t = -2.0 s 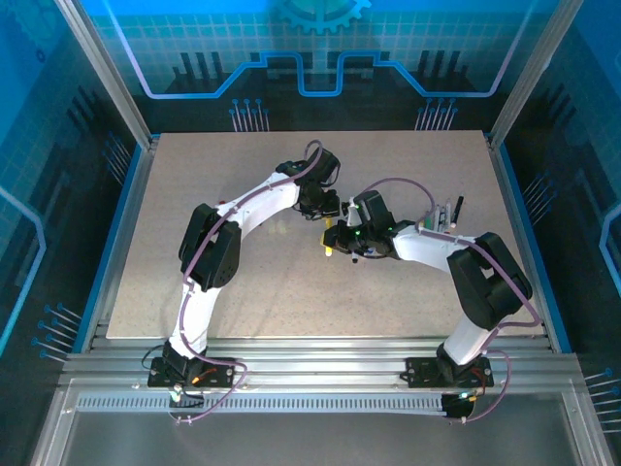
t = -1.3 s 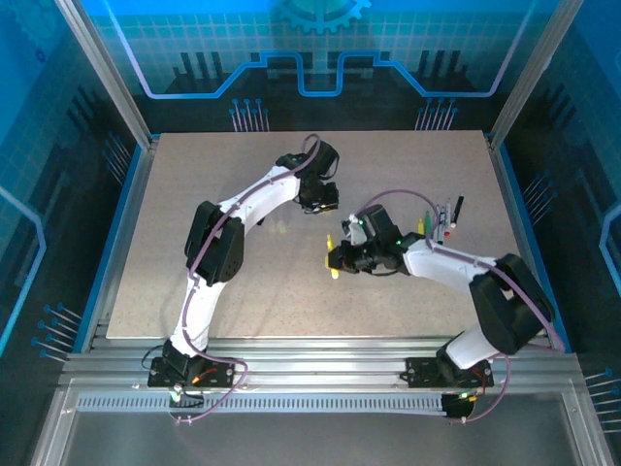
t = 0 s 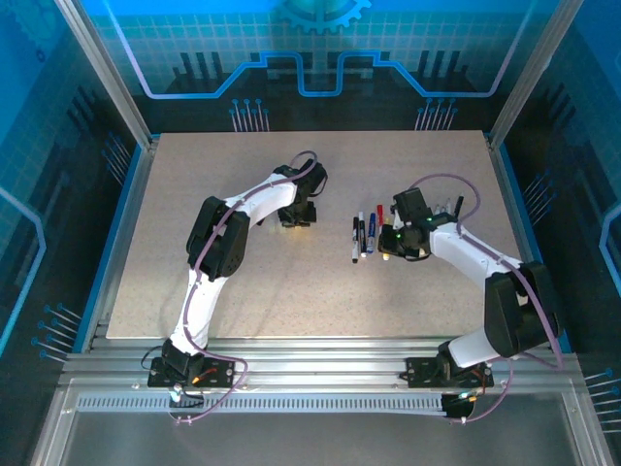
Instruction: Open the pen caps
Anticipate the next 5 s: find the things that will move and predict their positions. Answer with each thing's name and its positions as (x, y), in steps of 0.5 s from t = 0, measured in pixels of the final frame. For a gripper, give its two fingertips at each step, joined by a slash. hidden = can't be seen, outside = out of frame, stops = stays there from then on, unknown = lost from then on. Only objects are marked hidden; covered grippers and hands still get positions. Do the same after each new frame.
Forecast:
yellow highlighter: (386, 239) (398, 241) (409, 243) (416, 245) stops
white and black marker: (355, 240) (355, 240) (355, 240) (355, 240) (355, 240) (355, 240) (355, 240) (349, 240) (347, 240) (342, 238) (337, 236)
robot's left gripper: (294, 225)/(299, 225) (289, 226)/(301, 226) (289, 221)/(302, 221) (295, 214)/(307, 214) (326, 209)/(339, 209) (344, 225)/(357, 226) (345, 228)/(357, 229) (342, 230)/(353, 232) (338, 226)/(347, 227) (341, 225)/(341, 225) (328, 221)/(328, 221)
robot's right gripper: (383, 246)/(385, 247) (394, 248)/(397, 249) (409, 249)/(416, 249) (413, 245)/(424, 246) (396, 238)/(409, 242) (389, 240)/(402, 245) (388, 241)/(401, 245) (387, 242)/(399, 246) (385, 242)/(396, 246) (378, 246)/(389, 250) (352, 242)/(366, 248)

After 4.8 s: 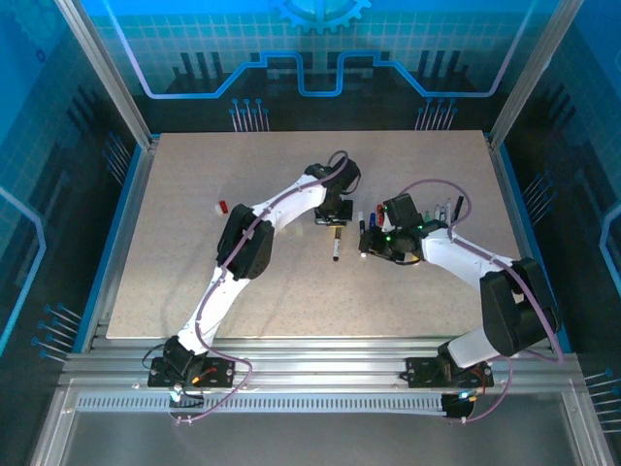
white and black marker: (338, 237) (336, 235) (337, 232) (337, 234) (337, 241) (333, 240) (331, 238) (331, 238) (332, 240) (334, 250) (337, 271)
black pen cap: hidden hidden hidden hidden (337, 223) (333, 222) (331, 221) (331, 221) (332, 222) (332, 231) (332, 250)
robot's left gripper: (337, 224)/(337, 224) (331, 217)/(331, 217) (335, 220)/(335, 219) (333, 217)/(339, 216) (330, 218)/(341, 216) (332, 217)/(338, 216) (329, 216)/(336, 215) (329, 218)/(335, 217) (329, 220)/(333, 219) (334, 223)/(338, 222) (324, 186)/(324, 186)
robot's right gripper: (363, 246)/(374, 250) (340, 239)/(354, 245) (326, 236)/(337, 241) (330, 239)/(332, 240) (331, 247)/(333, 248) (326, 247)/(329, 248) (323, 244)/(325, 245) (322, 243)/(324, 244) (324, 247)/(326, 248) (332, 252)/(334, 252) (328, 307)/(330, 307)

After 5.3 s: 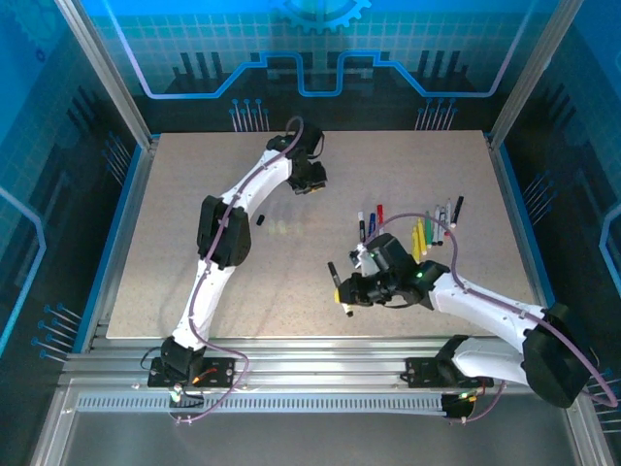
white and black marker: (340, 289) (349, 260) (343, 248) (338, 239) (338, 236) (351, 257) (374, 258) (399, 236) (405, 237) (406, 242) (407, 243)
black pen cap: (332, 269) (344, 240) (339, 228) (337, 221) (337, 217) (328, 202) (319, 199) (314, 212) (311, 222) stops
robot's left gripper: (315, 189)/(318, 188) (327, 211)/(340, 208) (335, 218)/(347, 216) (335, 217)/(342, 216) (338, 217)/(338, 217) (332, 181)/(333, 180) (315, 212)/(317, 212) (313, 216)/(314, 216) (310, 224)/(311, 224) (305, 228)/(312, 228) (303, 228)/(313, 228)
robot's right gripper: (337, 298)/(340, 298) (345, 268)/(348, 269) (339, 254)/(341, 255) (333, 243)/(336, 244) (332, 240)/(335, 241) (332, 300)/(334, 301) (387, 240)/(390, 241) (401, 240)/(404, 241) (403, 245)/(406, 246) (402, 249)/(412, 249) (403, 246)/(414, 245)

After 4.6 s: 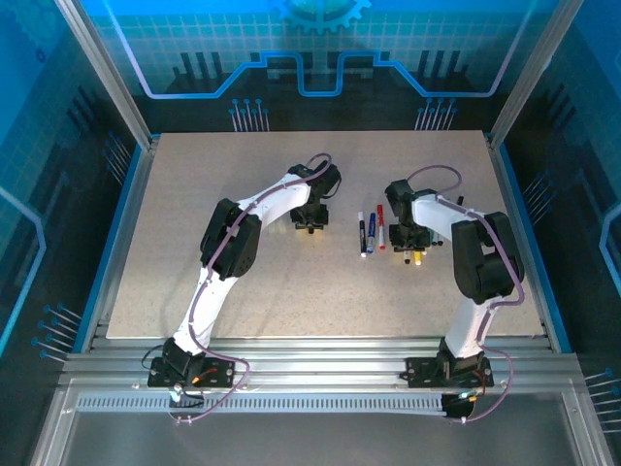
black pen with white end: (362, 234) (362, 234) (362, 234) (362, 234) (360, 234) (351, 236) (342, 239) (336, 237) (333, 234) stops
white pen cap: (361, 216) (361, 216) (361, 216) hidden hidden hidden hidden (332, 218) stops
robot's left gripper: (304, 228)/(313, 228) (303, 226)/(313, 226) (310, 216)/(320, 215) (315, 220)/(324, 219) (315, 219)/(324, 218) (316, 221)/(326, 220) (318, 218)/(333, 215) (319, 219)/(334, 216) (326, 217)/(332, 216) stops
robot's right gripper: (403, 250)/(413, 249) (398, 240)/(410, 240) (365, 232)/(376, 232) (359, 236)/(367, 236) (359, 240)/(366, 240) (361, 239)/(362, 239) (344, 251)/(345, 251) (337, 241)/(338, 241) (335, 240)/(336, 240) (330, 240)/(338, 241) (329, 246)/(329, 246)

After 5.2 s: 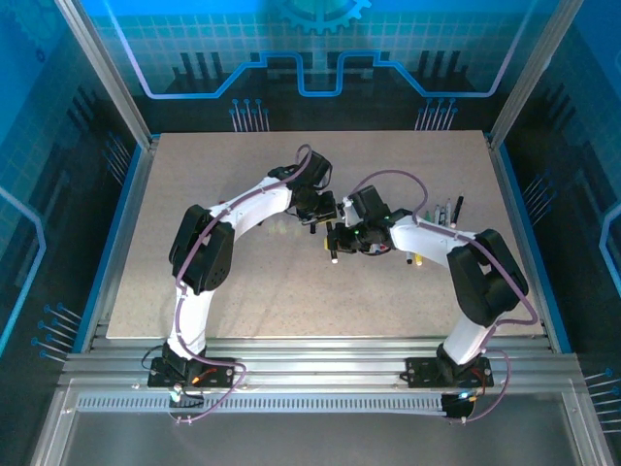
black pen with white end: (330, 237) (362, 236) (389, 236) (399, 237) stops
white pen cap: (327, 217) (325, 217) (322, 219) (317, 229) (317, 230) (316, 232) stops
blue and white marker: (372, 233) (372, 233) (372, 233) (372, 233) (372, 233) (372, 233) (372, 233) (372, 233) (372, 233) (364, 234) (352, 236)
robot's left gripper: (327, 218)/(330, 217) (321, 195)/(324, 195) (322, 222)/(325, 221) (316, 230)/(320, 229) (313, 231)/(319, 230) (309, 231)/(319, 231) (314, 217)/(323, 216) (320, 214)/(329, 213) (322, 215)/(331, 214) (325, 217)/(334, 215) (326, 223)/(339, 220)
robot's right gripper: (328, 246)/(329, 246) (339, 286)/(341, 286) (389, 240)/(391, 241) (397, 244)/(399, 244) (395, 244)/(405, 244) (393, 239)/(404, 240) (377, 229)/(388, 230) (369, 232)/(379, 233) (368, 238)/(376, 239) (368, 238)/(372, 238) (341, 247)/(344, 247)

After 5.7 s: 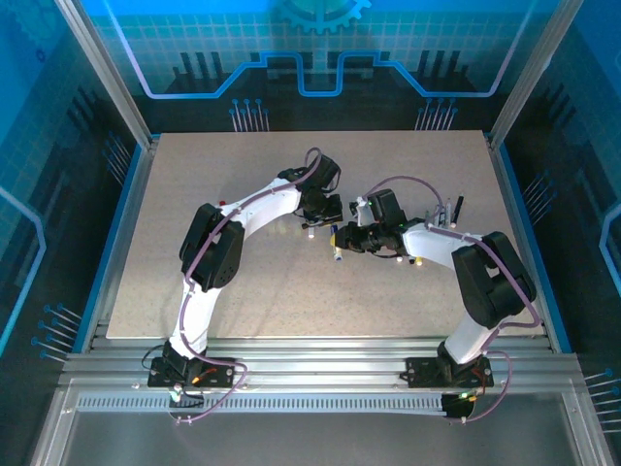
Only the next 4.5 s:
blue and white marker: (336, 239) (337, 240) (337, 237) (338, 252) (339, 271) (341, 289) (369, 251) (370, 230) (377, 240) (382, 247)
blue pen cap: (334, 223) (334, 223) (335, 221) (335, 213) (335, 204) (336, 195) (329, 217) (325, 227) stops
robot's left gripper: (334, 222)/(336, 221) (335, 223)/(337, 223) (336, 220)/(339, 219) (336, 218)/(338, 217) (337, 219)/(340, 218) (339, 196)/(342, 195) (328, 217)/(331, 216) (324, 229)/(327, 229) (317, 231)/(327, 231) (317, 231)/(327, 231)
robot's right gripper: (333, 242)/(336, 243) (332, 244)/(337, 245) (330, 249)/(334, 250) (328, 246)/(334, 247) (330, 244)/(334, 245) (333, 296)/(338, 295) (361, 260)/(366, 261) (365, 239)/(370, 238) (371, 252)/(377, 252) (377, 255)/(386, 255)

